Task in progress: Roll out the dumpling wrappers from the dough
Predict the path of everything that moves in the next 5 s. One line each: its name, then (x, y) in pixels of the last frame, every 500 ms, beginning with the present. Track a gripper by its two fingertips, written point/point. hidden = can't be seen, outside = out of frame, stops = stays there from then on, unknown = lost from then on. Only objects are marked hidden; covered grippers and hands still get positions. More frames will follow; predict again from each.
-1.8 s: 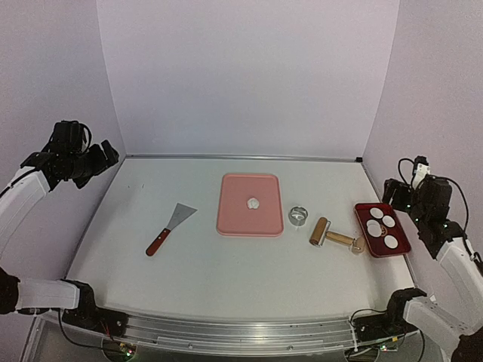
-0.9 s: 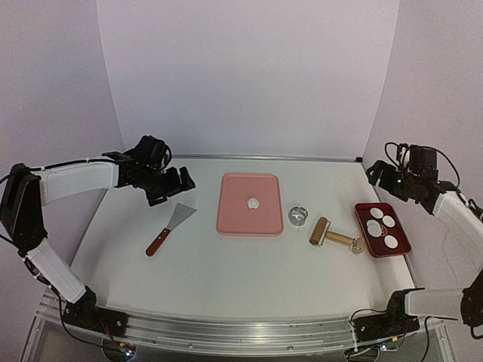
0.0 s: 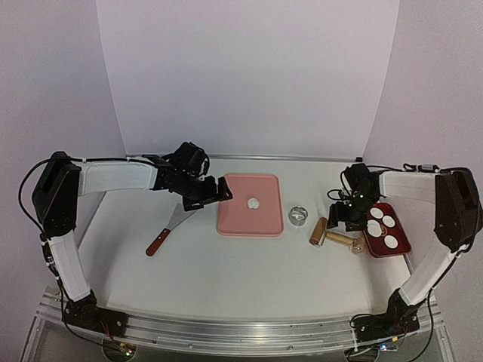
wooden double-ended roller: (334, 237) (330, 239) (326, 241) (315, 234) (299, 228) (283, 229) (279, 230) (271, 230) (254, 206) (252, 178) (253, 161)
left gripper: (232, 198)/(216, 201) (228, 205)/(211, 210) (226, 211)/(208, 217) (244, 216)/(222, 225) (263, 219)/(237, 233) (271, 220)/(248, 235) (273, 223)/(257, 236) (269, 220)/(261, 229) (253, 197)/(244, 206) (248, 170)/(242, 182) (246, 153)/(242, 165)
right gripper: (328, 228)/(347, 231) (324, 238)/(342, 236) (320, 247)/(337, 242) (312, 241)/(326, 236) (295, 236)/(307, 232) (278, 240)/(289, 235) (274, 243)/(285, 237) (271, 238)/(285, 236) (277, 191)/(298, 195) (274, 168)/(291, 184) (271, 156)/(278, 180)

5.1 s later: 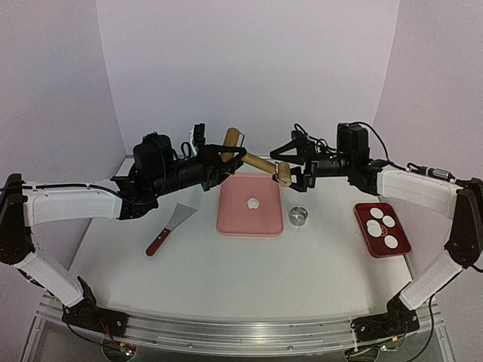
wooden double-ended roller: (253, 158) (252, 158) (253, 158) (256, 159) (258, 167) (273, 178) (270, 184) (269, 186) (271, 185) (277, 190) (275, 205)
pink tray: (250, 204) (250, 204) (250, 204) (250, 204) (250, 204) (250, 204) (250, 204) (250, 204) (251, 204) (249, 215) (244, 231)
white dough piece: (253, 203) (253, 203) (253, 203) (253, 203) (253, 203) (253, 203) (253, 203) (253, 203) (254, 203) (252, 214) (247, 230)
left gripper: (246, 151)/(242, 163) (243, 153)/(239, 166) (243, 154)/(238, 167) (245, 156)/(238, 171) (246, 169)/(229, 187) (221, 171)/(197, 188) (221, 186)/(201, 195) (226, 199)/(210, 202) (226, 201)/(219, 203) (223, 211)/(218, 214) (216, 227)/(212, 231)
right gripper: (270, 155)/(276, 179) (269, 154)/(272, 174) (268, 154)/(269, 170) (267, 157)/(269, 169) (268, 164)/(272, 174) (280, 172)/(287, 179) (276, 176)/(284, 183) (273, 178)/(280, 185) (275, 176)/(283, 183) (282, 181)/(289, 189) (282, 195)/(290, 204)

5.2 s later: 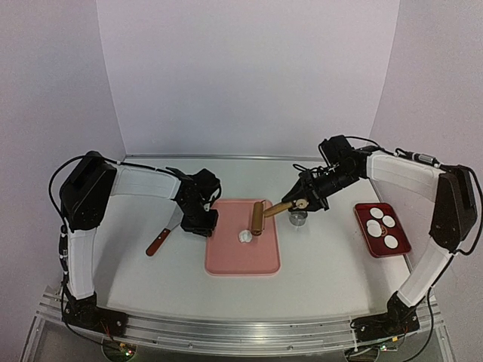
wooden double-ended roller: (273, 211) (267, 221) (261, 227) (256, 227) (254, 224) (252, 226) (254, 228) (256, 229) (258, 231) stops
right gripper: (281, 201)/(289, 210) (274, 212)/(282, 220) (267, 217)/(275, 225) (263, 217)/(271, 225) (261, 215)/(269, 223) (260, 218)/(268, 227) (262, 220)/(270, 228) (265, 221)/(272, 230) (267, 223)/(274, 232) stops

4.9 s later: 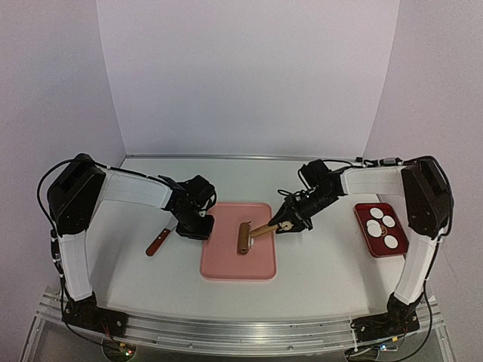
wooden double-ended roller: (259, 232) (261, 231) (261, 232) (262, 232) (263, 231) (258, 230) (255, 229) (253, 228) (252, 228) (259, 222) (266, 218)
right gripper: (268, 224)/(276, 233) (271, 223)/(279, 232) (271, 223)/(278, 232) (271, 223)/(279, 232) (271, 222)/(280, 231) (266, 222)/(275, 229) (264, 220)/(273, 229) (262, 219)/(271, 228) (258, 219)/(268, 225) (264, 213)/(274, 219) (271, 208)/(281, 213)

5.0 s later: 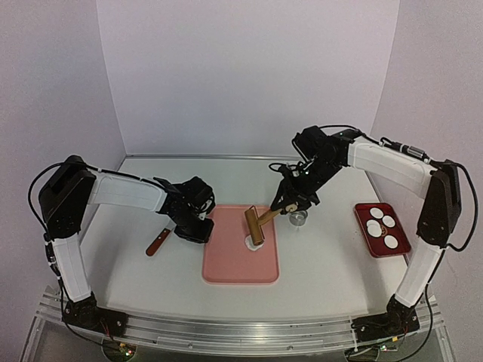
wooden double-ended roller: (266, 218) (277, 216) (262, 221) (258, 226) (260, 225) (264, 217) (262, 226) (260, 230) (258, 231) (257, 232) (254, 226)
pink tray: (241, 244) (241, 244) (241, 244) (241, 244) (240, 244) (239, 242) (239, 241) (238, 241) (238, 241) (238, 240) (236, 234)
left gripper: (208, 239)/(205, 243) (218, 224)/(202, 229) (216, 241)/(196, 246) (211, 250)/(194, 254) (209, 252)/(201, 256) (209, 249)/(204, 252) (208, 248)/(203, 251) (207, 249)/(202, 252) stops
right gripper: (271, 208)/(281, 213) (281, 210)/(291, 207) (266, 218)/(274, 217) (258, 224)/(266, 225) (257, 225)/(265, 227) (262, 218)/(270, 220) (259, 226)/(267, 228) (256, 230)/(264, 233) (253, 234)/(262, 236) (252, 236)/(260, 238) (247, 235)/(255, 237)

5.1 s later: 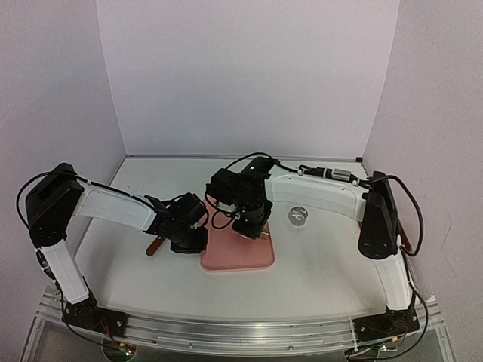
wooden double-ended roller: (253, 225) (251, 222) (264, 223) (278, 224) (277, 227) (270, 237) (268, 243) (267, 243) (270, 243) (268, 243) (266, 243)
pink tray: (235, 232) (235, 230) (238, 240) (242, 251) (244, 255) stops
left gripper: (204, 250)/(198, 253) (204, 251)/(198, 254) (208, 257)/(203, 260) (213, 264)/(207, 265) (216, 259)/(204, 262) (215, 257)/(201, 261) (213, 260)/(205, 262) stops
right gripper: (246, 235)/(254, 237) (244, 232)/(252, 235) (260, 226)/(269, 228) (278, 220)/(286, 220) (280, 218)/(289, 220) (275, 227)/(285, 230) (275, 232)/(286, 235) stops

